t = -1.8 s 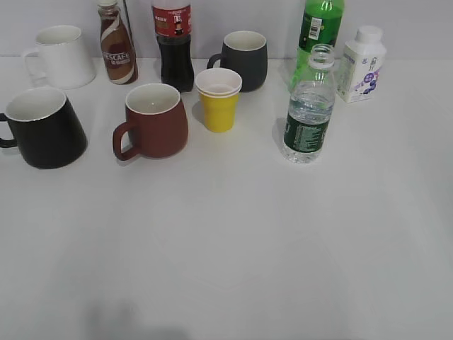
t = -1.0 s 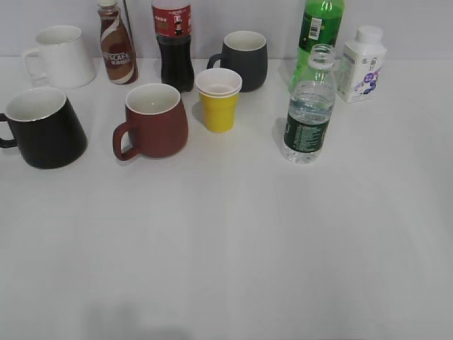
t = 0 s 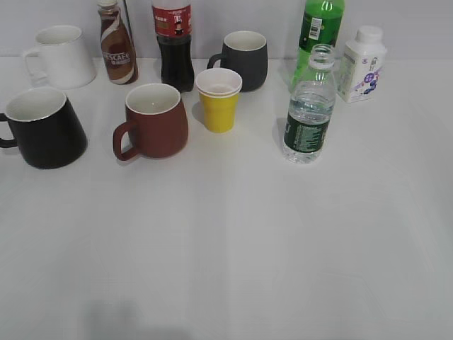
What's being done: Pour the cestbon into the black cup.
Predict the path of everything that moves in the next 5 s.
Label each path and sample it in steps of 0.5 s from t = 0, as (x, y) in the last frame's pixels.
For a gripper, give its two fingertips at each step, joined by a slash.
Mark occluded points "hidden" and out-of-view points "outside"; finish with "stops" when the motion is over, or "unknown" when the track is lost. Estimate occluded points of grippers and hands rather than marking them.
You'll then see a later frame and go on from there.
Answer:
black mug: (43, 127) (43, 127) (43, 127) (43, 127) (43, 127) (43, 127) (43, 126) (38, 101) (33, 76) (41, 76) (92, 100)
clear water bottle with green label: (310, 108) (310, 108) (310, 108) (310, 108) (310, 108) (310, 108) (310, 108) (310, 108) (310, 108) (312, 104) (287, 88)
robot's left gripper: outside outside outside outside outside/(5, 151) outside/(2, 142) (4, 122)/(11, 121) (0, 98)/(3, 98) outside outside (35, 63)/(38, 64)
robot's right gripper: outside outside outside outside (435, 49)/outside (434, 50)/outside (431, 56)/outside (379, 68)/(426, 58) (324, 129)/(367, 124) (295, 123)/(333, 121) (276, 116)/(302, 110)

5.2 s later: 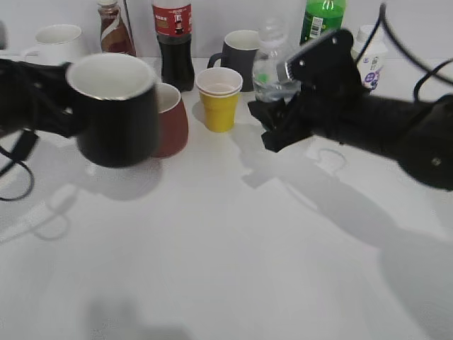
black mug: (113, 110) (185, 143) (188, 146) (188, 147) (188, 148) (188, 149) (180, 134) (121, 71) (46, 67) (66, 122) (70, 125)
clear water bottle with green label: (276, 81) (260, 49) (260, 54) (259, 38) (258, 27) (257, 25) (265, 30) (299, 28) (324, 48) (329, 58) (329, 58)
robot's left gripper: (79, 75)/(81, 76) (159, 106)/(161, 107) (160, 106)/(162, 107) (160, 107)/(163, 108) (160, 107)/(163, 108) (160, 108)/(162, 109) (161, 101)/(163, 102) (78, 42)/(80, 43) (6, 56)/(9, 56) (33, 112)/(35, 112) (31, 120)/(43, 120)
robot's right gripper: (256, 107)/(280, 90) (253, 62)/(267, 26) (249, 70)/(250, 30) (254, 41)/outside (253, 35)/outside (253, 33)/outside (240, 48)/(249, 7) (273, 8)/outside (301, 60)/(330, 54) (301, 66)/(330, 60) (301, 66)/(330, 60)

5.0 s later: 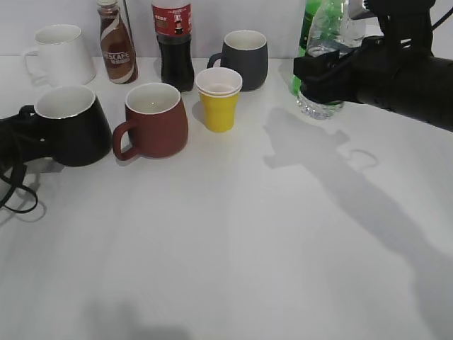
clear water bottle with green label: (329, 58) (329, 58) (329, 58) (316, 84) (313, 98) (310, 109) stops
robot's left gripper: (31, 120)/(43, 120) (21, 121)/(36, 121) (18, 137)/(33, 137) (2, 140)/(19, 140) outside/(5, 126) outside outside outside stops
robot's right gripper: (301, 66)/(330, 60) (301, 66)/(330, 60) (301, 66)/(330, 60) (291, 97)/(317, 92) (282, 122)/(312, 113) (298, 60)/(343, 47) (415, 10)/outside outside outside outside outside

